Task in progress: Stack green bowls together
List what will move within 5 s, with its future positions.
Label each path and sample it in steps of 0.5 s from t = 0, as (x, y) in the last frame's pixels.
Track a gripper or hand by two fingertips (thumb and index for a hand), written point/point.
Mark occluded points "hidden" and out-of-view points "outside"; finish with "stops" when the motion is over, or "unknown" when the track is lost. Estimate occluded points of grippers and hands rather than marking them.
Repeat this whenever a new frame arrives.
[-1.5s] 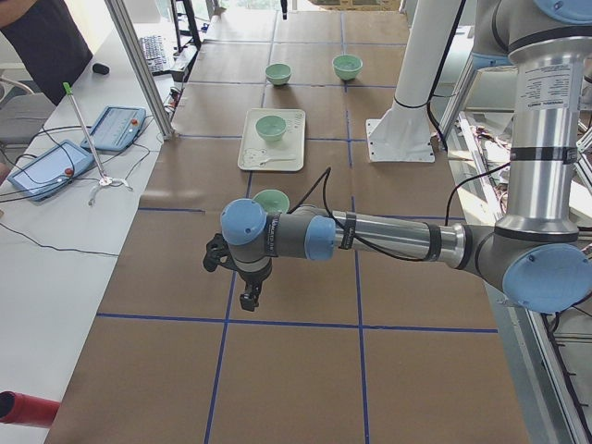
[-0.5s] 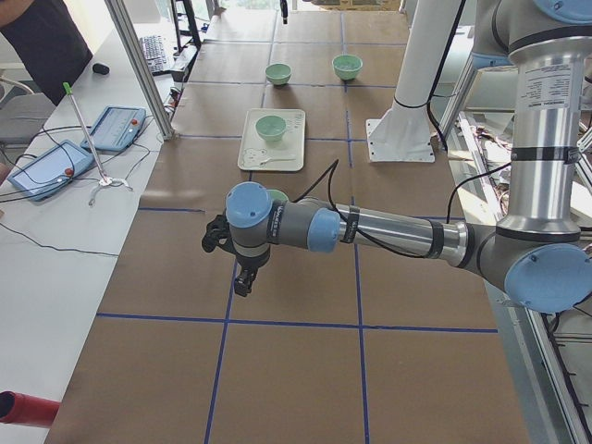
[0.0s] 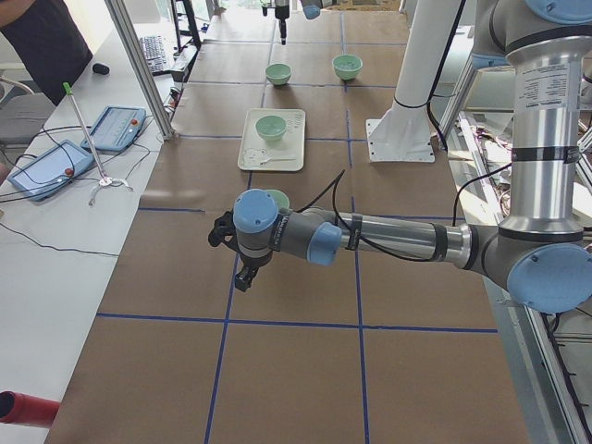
green bowl: (278, 74) (278, 74) (278, 74) (278, 74) (277, 71) (275, 74) (275, 92) (275, 109) (270, 115) (271, 118) (271, 121)
left gripper: (240, 290)/(245, 286) (240, 290)/(245, 285) (240, 289)/(245, 285) (240, 289)/(245, 284) (238, 284)/(243, 279) (238, 274)/(243, 270) (238, 269)/(243, 265) (238, 267)/(242, 263) (238, 267)/(242, 263) (238, 267)/(243, 263) (243, 258)/(247, 253)
right gripper: (283, 44)/(284, 42) (282, 54)/(283, 51) (281, 64)/(281, 60) (280, 73)/(280, 69) (279, 69)/(279, 65) (277, 71)/(278, 68) (278, 89)/(279, 86) (279, 106)/(281, 103) (275, 111)/(278, 108) (275, 114)/(278, 111) (270, 104)/(276, 101)

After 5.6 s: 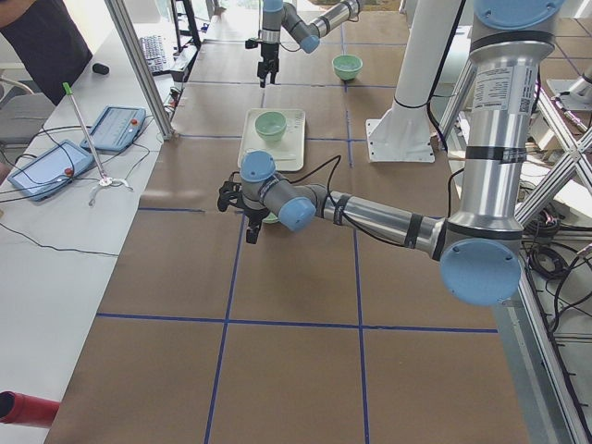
green bowl: (271, 205) (271, 205) (270, 206) (267, 191) (263, 162) (260, 133) (263, 122) (267, 115) (269, 116) (270, 121) (270, 124)
left gripper: (251, 243)/(253, 237) (255, 232)/(258, 225) (260, 228)/(261, 221) (262, 211)/(262, 205) (261, 179)/(262, 175) (261, 148)/(262, 145) (265, 136)/(266, 133) (271, 127)/(271, 124) (272, 127)/(272, 124) (271, 133)/(271, 129) (266, 144)/(267, 139)
right gripper: (262, 87)/(273, 83) (265, 79)/(274, 74) (266, 76)/(275, 71) (266, 74)/(274, 69) (266, 70)/(274, 65) (266, 65)/(273, 61) (267, 62)/(274, 58) (269, 59)/(275, 55) stops

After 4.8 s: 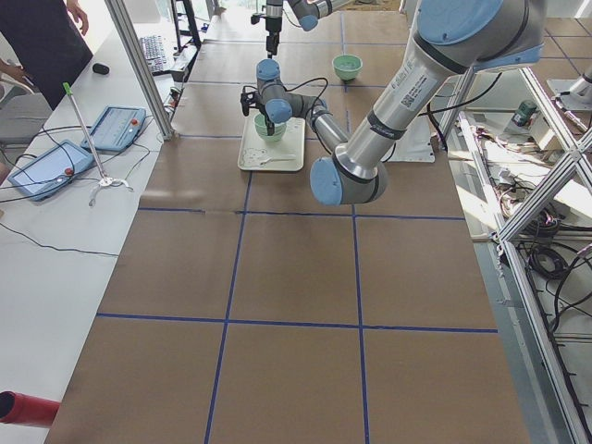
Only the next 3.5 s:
left gripper: (270, 136)/(271, 131) (261, 154)/(263, 148) (244, 196)/(247, 190) (221, 252)/(227, 246) (226, 287)/(232, 281) (242, 314)/(246, 308) (248, 321)/(252, 314) (251, 322)/(254, 314)
right gripper: (269, 58)/(276, 55) (268, 54)/(274, 49) (270, 43)/(274, 38) (274, 27)/(275, 23) (277, 21)/(278, 19) stops
hand on the left: (30, 75)/(33, 86) (32, 70)/(35, 81) (24, 59)/(28, 68) (12, 43)/(16, 51) (10, 41)/(14, 47) (13, 45)/(15, 49) (16, 45)/(18, 50) (18, 45)/(20, 52)
hand on the right: (76, 23)/(82, 34) (78, 30)/(84, 39) (80, 35)/(85, 43) (82, 40)/(87, 46) (86, 43)/(90, 49) (90, 44)/(94, 51) stops

